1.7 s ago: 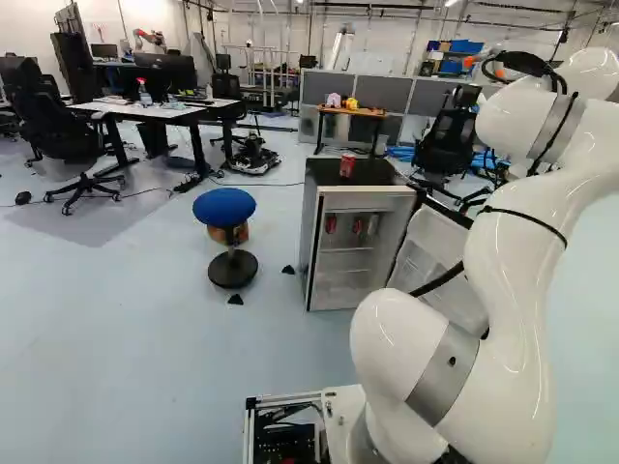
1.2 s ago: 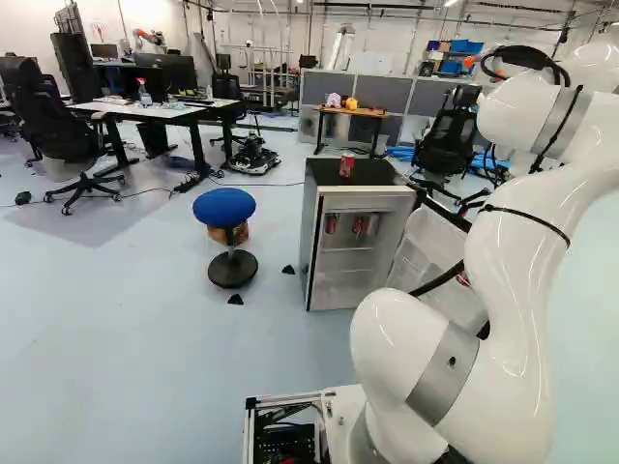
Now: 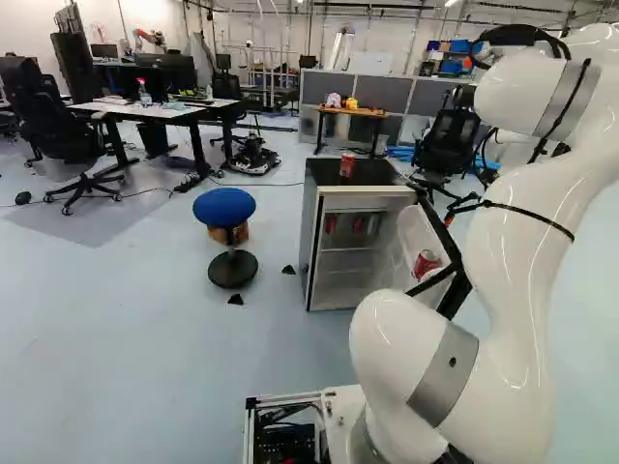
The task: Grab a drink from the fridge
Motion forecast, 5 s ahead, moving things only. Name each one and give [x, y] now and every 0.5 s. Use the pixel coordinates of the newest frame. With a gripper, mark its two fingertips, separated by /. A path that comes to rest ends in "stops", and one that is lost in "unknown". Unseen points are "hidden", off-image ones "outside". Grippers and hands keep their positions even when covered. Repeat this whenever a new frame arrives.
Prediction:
black mini fridge door: [427, 285] [412, 287] [399, 288] [389, 287] [381, 286] [374, 284] [370, 281] [368, 278] [366, 275] [365, 272] [364, 268]
red soda can: [426, 265] [408, 260] [394, 255] [385, 251] [379, 247] hidden hidden hidden hidden hidden hidden
robot's right gripper: [445, 229]/[486, 253] [438, 232]/[479, 256] [430, 234]/[471, 258] [420, 236]/[463, 261] [410, 239]/[453, 263] [399, 241]/[443, 264] [387, 242]/[430, 263] [376, 242]/[419, 261] [367, 241]/[410, 257] [359, 239]/[401, 250] [352, 235]/[392, 243]

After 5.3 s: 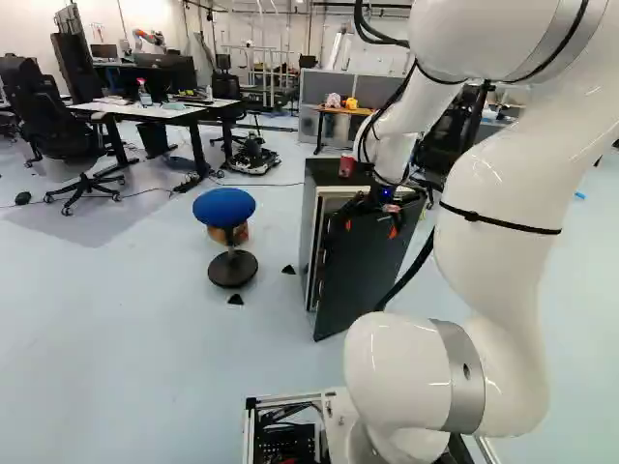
robot's right gripper: [349, 230]/[388, 236] [343, 221]/[380, 225] [340, 212]/[375, 214] [339, 211]/[375, 213] [338, 216]/[374, 218] [338, 213]/[373, 215] [338, 211]/[372, 212] [337, 206]/[371, 207] [338, 206]/[372, 208] [338, 210]/[373, 211] [338, 202]/[374, 203]

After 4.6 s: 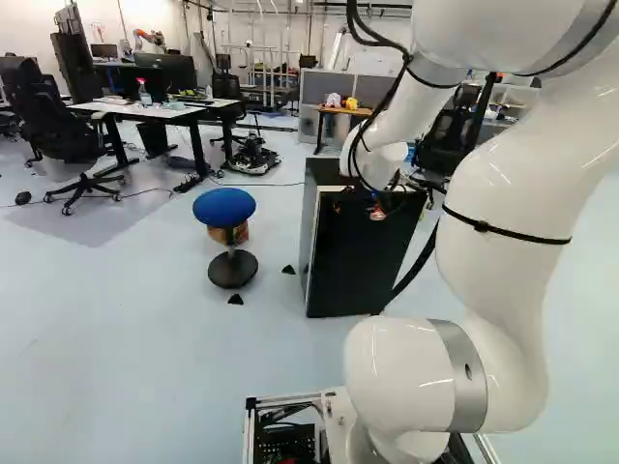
robot's right gripper: [338, 209]/[373, 210] [338, 199]/[374, 201] [338, 183]/[374, 185] [338, 169]/[373, 171] [337, 159]/[371, 160] [335, 157]/[369, 158] [333, 156]/[366, 157] [334, 162]/[366, 163] stops

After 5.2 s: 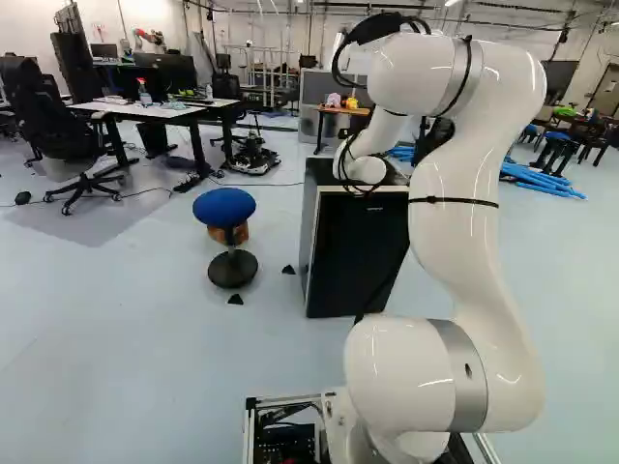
robot's right gripper: [333, 161]/[363, 162] [333, 160]/[363, 162] [335, 160]/[360, 161] [342, 159]/[353, 160] [343, 153]/[355, 153] [342, 153]/[354, 154] [341, 154]/[353, 155] [338, 157]/[350, 158] [334, 165]/[347, 166] [330, 179]/[345, 179] [329, 193]/[344, 194]

